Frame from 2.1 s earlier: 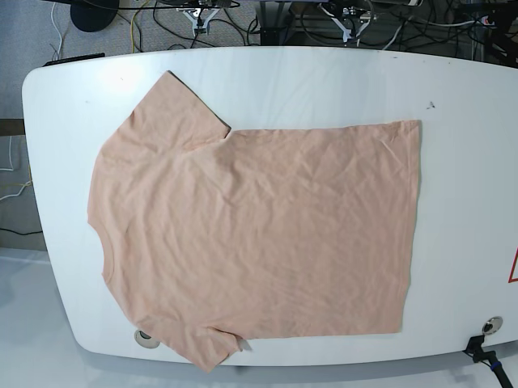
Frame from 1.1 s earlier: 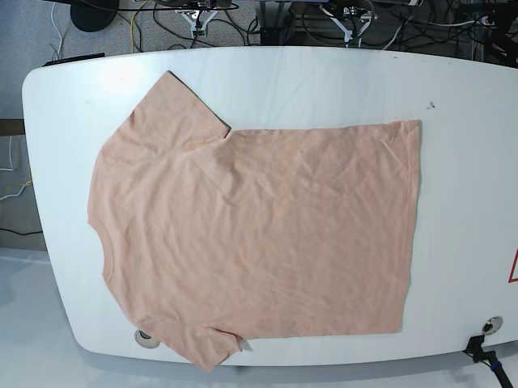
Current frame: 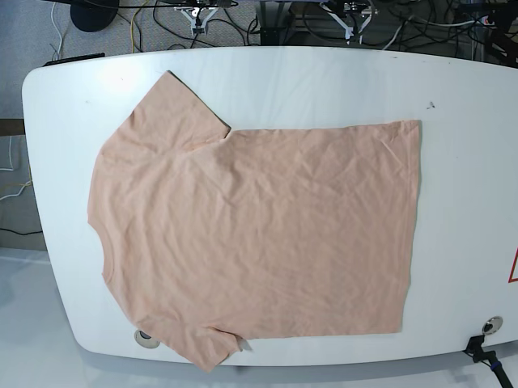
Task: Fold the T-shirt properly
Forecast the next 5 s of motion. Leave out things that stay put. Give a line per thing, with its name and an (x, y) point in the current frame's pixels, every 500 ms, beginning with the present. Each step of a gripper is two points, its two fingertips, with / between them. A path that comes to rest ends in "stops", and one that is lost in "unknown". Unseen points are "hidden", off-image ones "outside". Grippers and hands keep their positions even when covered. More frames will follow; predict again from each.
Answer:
robot's left gripper: (344, 21)/(344, 21) (343, 20)/(342, 20) (344, 20)/(343, 20) (344, 19)/(344, 19) (344, 16)/(344, 16) (344, 16)/(344, 16) (346, 12)/(345, 12) (347, 13)/(346, 13) outside outside outside
robot's right gripper: (208, 10)/(208, 10) (208, 12)/(208, 12) (209, 13)/(209, 13) (208, 12)/(208, 12) (208, 13)/(208, 13) (208, 12)/(208, 12) (208, 9)/(208, 9) (209, 9)/(209, 9) outside outside outside

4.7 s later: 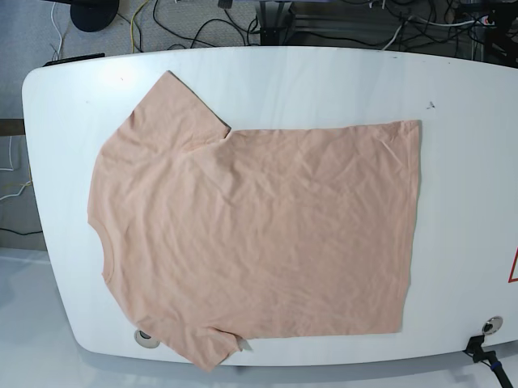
robot's left gripper: outside outside outside (397, 63)/(397, 62) (389, 97)/(389, 97) (400, 115)/(382, 105) (389, 117)/(369, 105) (357, 102)/(341, 81) (405, 162)/(390, 140) (418, 158)/(405, 136) (413, 155)/(400, 133)
robot's right gripper: outside outside outside (141, 31)/(141, 31) (132, 71)/(131, 71) (118, 108)/(116, 109) (120, 112)/(115, 113) (127, 115)/(120, 118) (140, 102)/(129, 109) stops

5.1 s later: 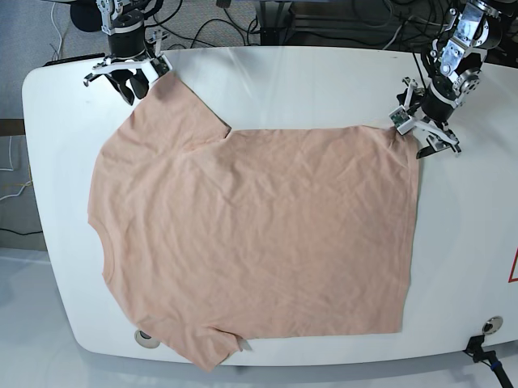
robot's left gripper: (414, 156)/(401, 134) (431, 162)/(415, 141) (456, 164)/(432, 151) (446, 146)/(422, 136) (442, 138)/(418, 130) (429, 132)/(406, 126) (426, 144)/(403, 139) (415, 147)/(393, 141) (405, 142)/(404, 142) stops
robot's right gripper: (138, 102)/(128, 107) (146, 100)/(135, 105) (157, 101)/(146, 105) (157, 100)/(146, 104) (157, 99)/(146, 103) (158, 99)/(146, 103) (157, 99)/(145, 103) (157, 99)/(146, 103) (158, 100)/(146, 104) (149, 113)/(138, 112) (164, 100)/(153, 89)

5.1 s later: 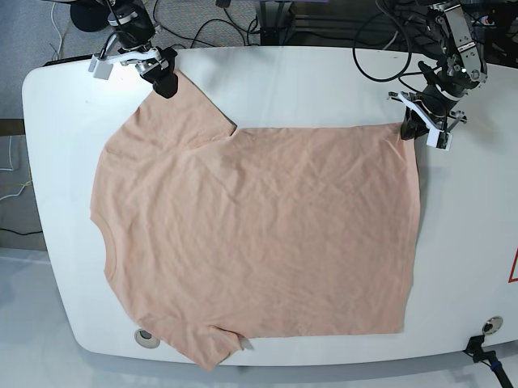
peach T-shirt: (249, 225) (251, 224) (251, 224) (251, 224) (255, 218) (261, 210) (258, 213) (258, 221) (260, 232) (261, 237) (261, 238)
robot's left gripper: (408, 142)/(408, 141) (411, 142)/(410, 142) (411, 142)/(410, 142) (411, 142)/(410, 142) (412, 135)/(412, 135) (418, 113)/(417, 113) (422, 175)/(421, 174) (419, 179)/(418, 178) (416, 222)/(415, 222) (415, 226)/(414, 226) (436, 234)/(410, 231)
robot's right gripper: (167, 101)/(156, 89) (173, 84)/(166, 70) (177, 107)/(170, 93) (177, 106)/(177, 106) (175, 96)/(174, 96) (178, 68)/(178, 68) (178, 123)/(178, 123) (166, 166)/(166, 166) (162, 211)/(162, 210) (156, 231)/(155, 231) (152, 247)/(147, 237)

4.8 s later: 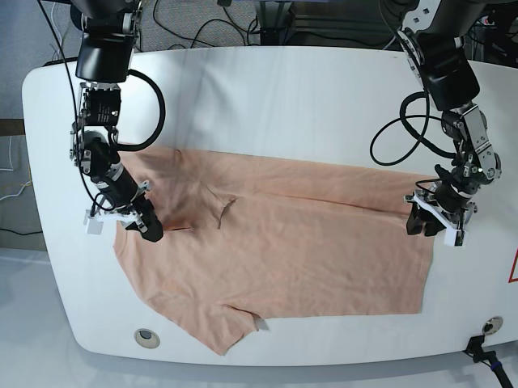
robot's left gripper: (426, 235)/(416, 234) (456, 229)/(428, 224) (455, 212)/(428, 204) (452, 211)/(424, 204) (446, 212)/(419, 204) (447, 214)/(419, 205) (449, 216)/(421, 208) (449, 214)/(422, 206) (462, 216)/(434, 209) (450, 200)/(425, 197) (440, 197)/(414, 191)
robot's right gripper: (156, 242)/(154, 238) (151, 239)/(134, 229) (173, 232)/(153, 233) (165, 229)/(162, 229) (163, 250)/(160, 251) (119, 192)/(92, 190) (124, 165)/(99, 162) (121, 163)/(99, 158) (119, 160)/(118, 160) stops

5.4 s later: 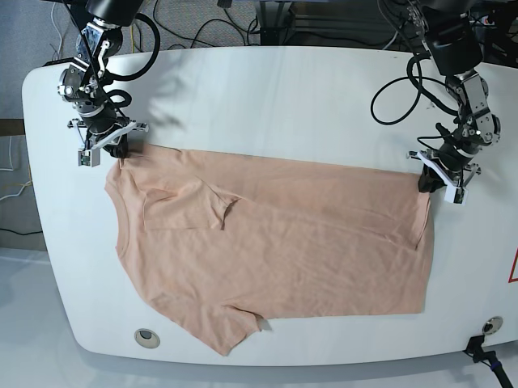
peach T-shirt: (262, 238) (265, 213) (276, 178) (281, 158) stops
robot's left gripper: (428, 193)/(426, 193) (430, 149)/(428, 148) (430, 95)/(428, 94) (447, 96)/(445, 95) (454, 101)/(441, 95) (463, 147)/(449, 141) (467, 213)/(454, 211) (458, 222)/(446, 221) (473, 238)/(442, 238) (460, 225)/(431, 226) (462, 229)/(433, 230)
robot's right gripper: (122, 160)/(121, 160) (121, 118)/(119, 118) (124, 82)/(122, 82) (125, 85)/(123, 85) (128, 85)/(114, 85) (124, 122)/(108, 123) (142, 193)/(126, 194) (132, 243)/(118, 242) (148, 258)/(123, 254) (175, 250)/(151, 247) (181, 246)/(162, 243)

